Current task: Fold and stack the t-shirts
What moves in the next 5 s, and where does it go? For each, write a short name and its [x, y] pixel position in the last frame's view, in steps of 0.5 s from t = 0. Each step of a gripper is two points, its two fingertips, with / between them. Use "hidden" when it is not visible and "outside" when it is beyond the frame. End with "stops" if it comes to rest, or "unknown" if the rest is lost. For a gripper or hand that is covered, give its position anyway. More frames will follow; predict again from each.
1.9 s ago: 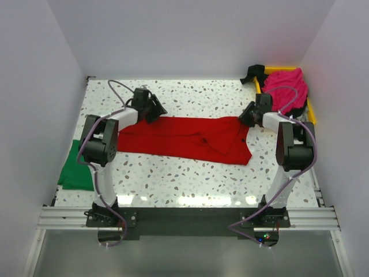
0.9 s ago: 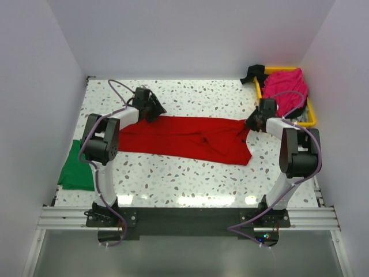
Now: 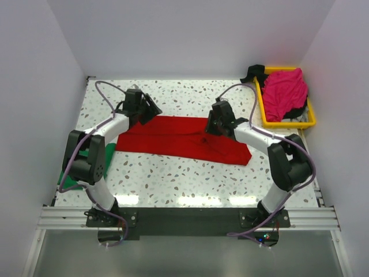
robot's right gripper: [206, 130]/[209, 130] [200, 129]/[205, 129] [203, 138]/[206, 138] [206, 139]/[206, 139] [203, 138]/[203, 138] [199, 137]/[201, 137] [217, 135]/[223, 137] [225, 141]/[230, 143] [224, 142]/[229, 144] [227, 141]/[227, 141] [230, 143]/[230, 143]

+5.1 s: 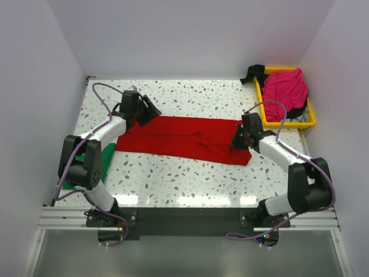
red t-shirt: [188, 138] [188, 139] [188, 139] [188, 139] [188, 134] [185, 136] [186, 137] [188, 137] [188, 137] [191, 134] [197, 130]
robot's left gripper: [152, 119]/[161, 113] [152, 120]/[160, 113] [155, 132]/[164, 126] [157, 139]/[163, 137] [158, 144]/[164, 142] [178, 154]/[184, 152] [205, 148]/[211, 146] [193, 138]/[200, 137] [191, 155]/[196, 155] [200, 155]/[204, 155] [208, 147]/[215, 147]
robot's right gripper: [230, 145]/[230, 145] [232, 150]/[234, 151] [223, 135]/[228, 137] [214, 143]/[218, 144] [213, 133]/[217, 134] [208, 113]/[213, 113] [196, 104]/[205, 103] [198, 102]/[211, 101] [209, 106]/[213, 106] [208, 104]/[212, 104] [203, 97]/[215, 98]

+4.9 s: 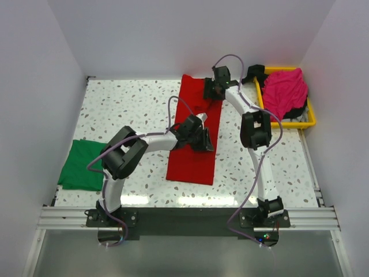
robot's left gripper: [208, 149]/[213, 149] [191, 142]/[198, 141] [163, 163]/[172, 162] [162, 168]/[170, 168] [165, 170]/[171, 170] [167, 172]/[169, 172] [168, 173]/[168, 173] [167, 176]/[167, 176] [166, 175]/[168, 175] [174, 152]/[177, 152] [174, 159]/[175, 159]
robot's right gripper: [204, 97]/[214, 98] [209, 93]/[226, 96] [212, 158]/[221, 159] [206, 178]/[213, 178] [206, 180]/[213, 180] [207, 180]/[211, 180] [212, 182]/[213, 182] [215, 185]/[216, 185] [213, 183]/[223, 183] [214, 146]/[221, 147] [210, 144]/[216, 145]

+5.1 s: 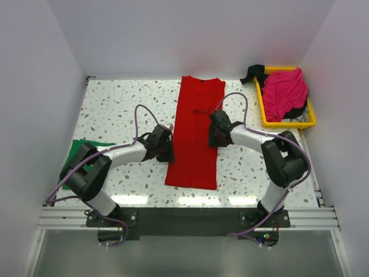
robot's left gripper: [174, 160]/[175, 160] [175, 161]/[175, 161] [175, 161]/[175, 161] [174, 162]/[174, 162] [174, 162]/[174, 162] [174, 162]/[174, 162] [174, 162]/[174, 162] [174, 163]/[174, 163] [169, 165]/[171, 165] [163, 177]/[168, 177] [166, 180]/[169, 180]
robot's right gripper: [211, 145]/[217, 145] [216, 144]/[216, 144] [218, 144]/[218, 144] [221, 144]/[221, 144] [216, 146]/[220, 147] [214, 152]/[217, 152] [216, 153]/[216, 153] [219, 152]/[219, 152] [216, 159]/[220, 159] [218, 184]/[223, 185] [218, 187]/[223, 188]

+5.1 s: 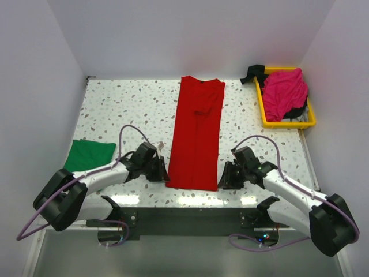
red t-shirt: [197, 134] [197, 134] [197, 134] [197, 133] [198, 126] [199, 116] [199, 113] stops
robot's left gripper: [166, 180]/[169, 180] [168, 182]/[170, 182] [169, 184]/[170, 184] [168, 183]/[168, 183] [181, 151]/[181, 151] [182, 119]/[182, 119] [182, 113]/[182, 113] [182, 111]/[182, 111] [173, 108]/[180, 106] [190, 111]/[190, 111] [194, 115]/[194, 115]
robot's right gripper: [218, 186]/[222, 188] [215, 187]/[220, 188] [214, 187]/[216, 188] [215, 184]/[215, 184] [212, 152]/[212, 152] [217, 124]/[217, 124] [219, 117]/[219, 117] [219, 115]/[219, 116] [217, 110]/[223, 113] [206, 114]/[210, 115] [203, 116]/[206, 117]

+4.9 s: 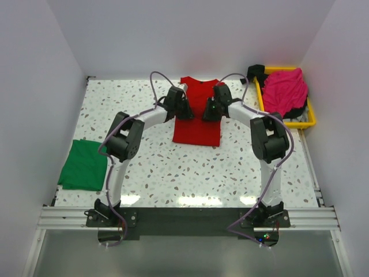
red t-shirt: [199, 112] [199, 112] [199, 111] [199, 111] [199, 111] [199, 111] [199, 111] [199, 111] [199, 112] [198, 115] [193, 126]
robot's left gripper: [193, 116]/[194, 116] [190, 108]/[190, 107] [187, 108]/[188, 108] [185, 105]/[186, 105] [182, 104]/[183, 103] [178, 108]/[178, 108] [177, 108]/[177, 108] [176, 101]/[176, 101] [172, 116]/[172, 116] [173, 130]/[173, 130] [165, 144]/[165, 144]
robot's right gripper: [203, 119]/[206, 119] [204, 110]/[208, 111] [206, 109]/[210, 110] [215, 106]/[220, 107] [215, 105]/[220, 107] [216, 108]/[220, 109] [216, 110]/[221, 112] [211, 106]/[216, 108] [198, 108]/[203, 108] [197, 112]/[202, 112] [190, 128]/[195, 128]

